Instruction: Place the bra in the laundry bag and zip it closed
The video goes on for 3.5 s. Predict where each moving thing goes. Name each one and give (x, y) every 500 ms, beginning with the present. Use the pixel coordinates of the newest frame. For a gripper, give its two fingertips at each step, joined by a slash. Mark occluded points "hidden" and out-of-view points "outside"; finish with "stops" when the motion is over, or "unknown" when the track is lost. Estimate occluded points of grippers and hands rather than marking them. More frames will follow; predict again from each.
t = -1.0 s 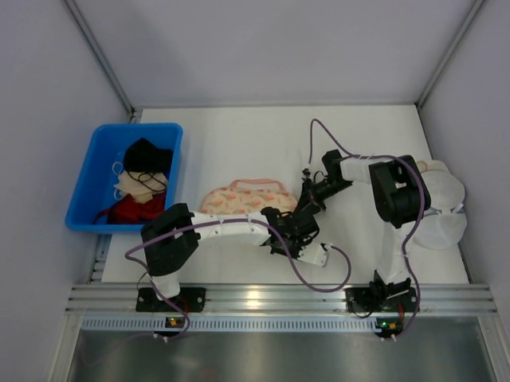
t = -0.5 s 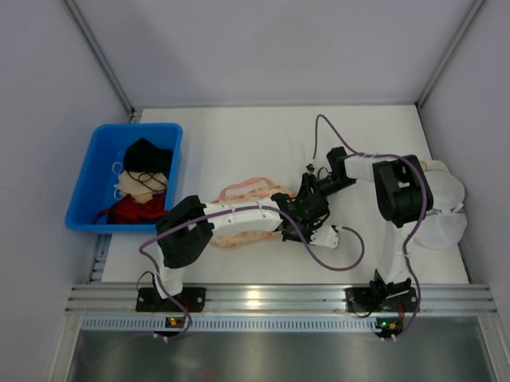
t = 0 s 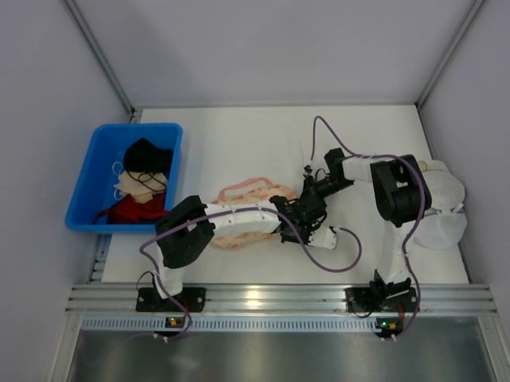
peach floral laundry bag: (250, 214) (255, 209) (257, 193) (253, 161) (249, 128) (248, 115) stops
robot's left gripper: (293, 237)/(293, 237) (288, 231)/(286, 247) (252, 193)/(262, 213) (257, 192)/(266, 209) (247, 125)/(255, 143) (239, 110)/(248, 129) (237, 105)/(257, 124) (220, 173)/(242, 188)
robot's right gripper: (293, 213)/(294, 213) (296, 211)/(296, 211) (301, 204)/(303, 205) (319, 180)/(334, 190) (340, 178)/(354, 190) (341, 175)/(355, 186) (351, 160)/(370, 163) (339, 200)/(359, 194)

